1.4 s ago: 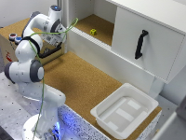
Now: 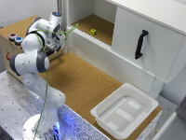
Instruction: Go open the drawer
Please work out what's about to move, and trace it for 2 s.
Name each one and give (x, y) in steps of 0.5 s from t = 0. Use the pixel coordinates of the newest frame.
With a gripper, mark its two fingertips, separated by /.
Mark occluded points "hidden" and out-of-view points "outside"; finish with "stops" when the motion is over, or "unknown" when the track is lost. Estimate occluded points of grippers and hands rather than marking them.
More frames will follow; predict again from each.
gripper: (56, 49)/(48, 44) (56, 52)/(48, 47) (57, 56)/(49, 50) (56, 56)/(49, 50) (56, 55)/(48, 49)

